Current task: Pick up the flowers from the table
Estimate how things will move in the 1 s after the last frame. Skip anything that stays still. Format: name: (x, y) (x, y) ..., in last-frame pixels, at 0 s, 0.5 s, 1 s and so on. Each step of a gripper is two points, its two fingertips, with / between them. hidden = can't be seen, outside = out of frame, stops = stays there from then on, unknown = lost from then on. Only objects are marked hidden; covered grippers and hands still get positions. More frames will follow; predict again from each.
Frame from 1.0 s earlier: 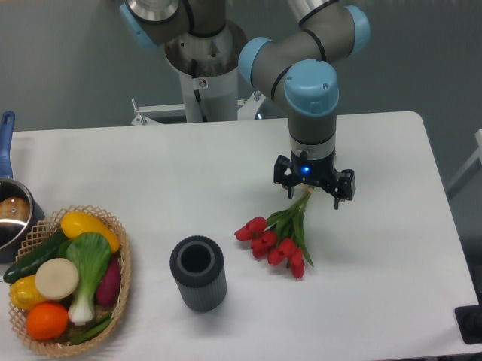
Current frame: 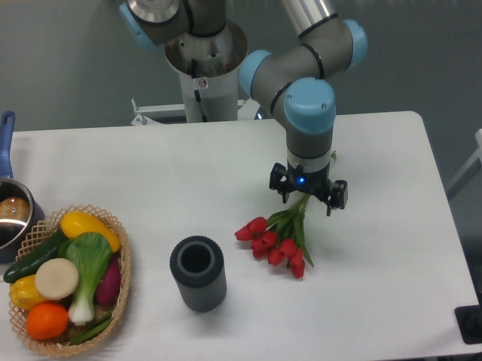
black robot gripper: (285, 203)/(328, 216) (275, 213)/(316, 227) (276, 220)/(303, 230)

